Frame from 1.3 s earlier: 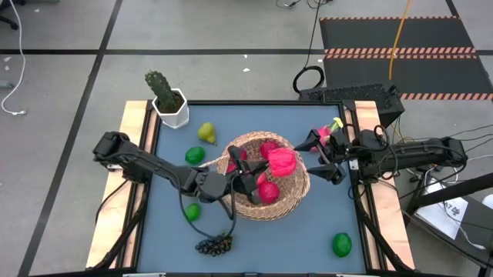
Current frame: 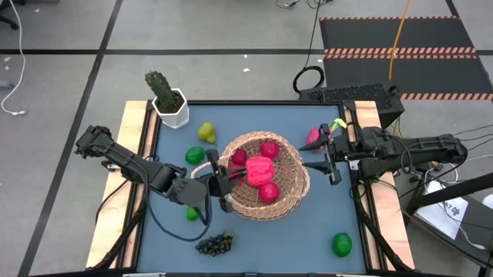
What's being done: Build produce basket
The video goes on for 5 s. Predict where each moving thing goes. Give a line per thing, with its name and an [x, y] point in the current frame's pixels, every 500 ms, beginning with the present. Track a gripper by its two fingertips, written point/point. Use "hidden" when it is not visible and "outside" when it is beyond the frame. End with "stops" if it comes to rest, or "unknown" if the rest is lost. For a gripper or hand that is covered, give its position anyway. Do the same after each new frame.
red bell pepper: [260, 171] [256, 176] [253, 181] [250, 185] [246, 185] [240, 183] [245, 178] [264, 173] [273, 173] [271, 171] [265, 160]
robot's left gripper: [246, 170]/[247, 171] [249, 172]/[249, 174] [241, 180]/[241, 182] [237, 179]/[237, 181] [240, 178]/[239, 178] [241, 174]/[240, 175] [246, 164]/[245, 164] [261, 158]/[261, 159] [265, 158]/[265, 160] [265, 160]/[265, 161] [256, 142]/[256, 143]

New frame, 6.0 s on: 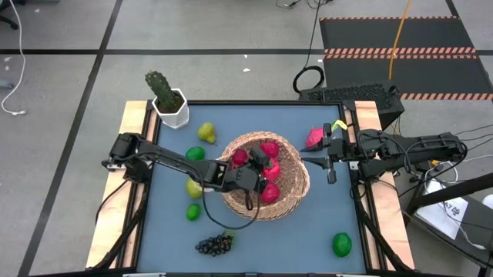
red bell pepper: [268, 168] [271, 165] [269, 164] [269, 167] [273, 168] [280, 165] stops
robot's left gripper: [270, 158]/[270, 158] [270, 152]/[269, 154] [270, 152]/[268, 156] [274, 153]/[271, 161] [275, 157]/[273, 168] [275, 158]/[275, 170] [254, 154]/[257, 168] [214, 156]/[217, 163] [199, 163]/[200, 166] [194, 172]/[195, 173] [198, 171]/[198, 172]
robot's right gripper: [301, 158]/[301, 152] [301, 158]/[301, 152] [301, 158]/[301, 152] [304, 157]/[303, 151] [304, 157]/[303, 151] [304, 157]/[303, 151] [306, 155]/[305, 149] [306, 151]/[306, 145] [309, 158]/[308, 152] [314, 159]/[313, 154] [314, 160]/[313, 154]

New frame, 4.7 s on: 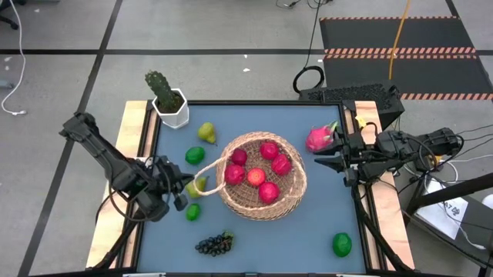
robot's left gripper: [194, 176]/[195, 178] [201, 172]/[202, 175] [197, 165]/[199, 169] [197, 165]/[199, 169] [197, 168]/[199, 172] [192, 168]/[194, 172] [192, 168]/[197, 174] [195, 175]/[200, 182] [187, 180]/[190, 186] [188, 178]/[191, 185] [187, 173]/[195, 182]
robot's right gripper: [314, 160]/[313, 154] [312, 158]/[312, 152] [317, 136]/[320, 132] [321, 134]/[325, 131] [320, 135]/[324, 133] [320, 137]/[324, 134] [320, 136]/[324, 133] [319, 139]/[323, 136] stops

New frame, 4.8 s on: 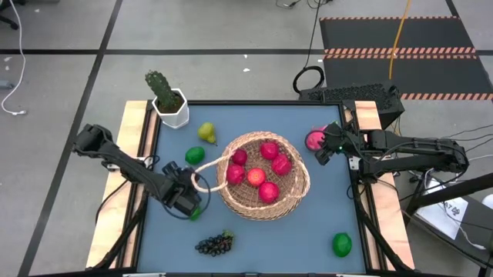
robot's left gripper: [187, 174]/[194, 184] [185, 172]/[195, 181] [187, 171]/[197, 180] [180, 174]/[190, 182] [178, 180]/[184, 192] [188, 178]/[192, 190] [188, 177]/[192, 189] [186, 179]/[189, 188] [187, 183]/[187, 183] [190, 186]/[190, 186] [189, 186]/[190, 191]

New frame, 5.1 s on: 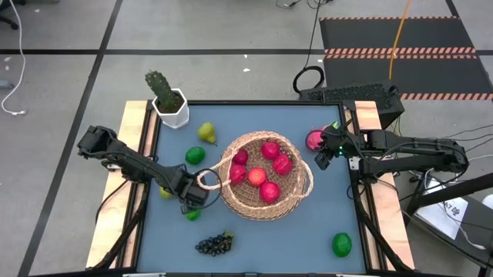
yellow-green pear: [169, 189] [168, 188] [169, 187] [168, 187] [168, 187] [168, 187] [168, 188] [167, 188] [165, 188] [160, 187] [150, 185]
robot's left gripper: [187, 187]/[188, 194] [178, 188]/[180, 197] [185, 179]/[186, 189] [185, 177]/[186, 187] [185, 177]/[186, 187] [182, 177]/[184, 186] [182, 178]/[182, 187] [182, 183]/[182, 186] [182, 184]/[182, 184] [183, 184]/[183, 184] [175, 179]/[175, 179]

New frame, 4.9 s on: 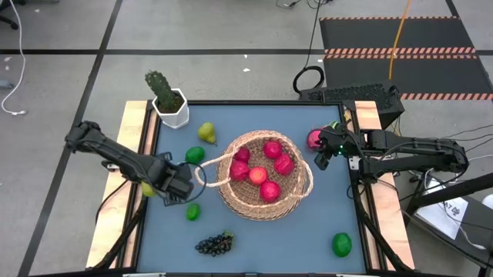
yellow-green pear: [150, 185] hidden [180, 168] [182, 168] [186, 166] [203, 168] [222, 170] [228, 166] [229, 159] stops
robot's left gripper: [173, 180]/[173, 180] [188, 169]/[189, 170] [196, 167]/[196, 167] [192, 157]/[192, 157] [195, 158]/[195, 158] [208, 168]/[208, 168] [234, 172]/[234, 172] [237, 173]/[237, 173] [237, 176]/[237, 176] stops
robot's right gripper: [312, 147]/[315, 143] [312, 147]/[315, 143] [312, 146]/[315, 142] [308, 144]/[311, 140] [305, 144]/[305, 144] stops

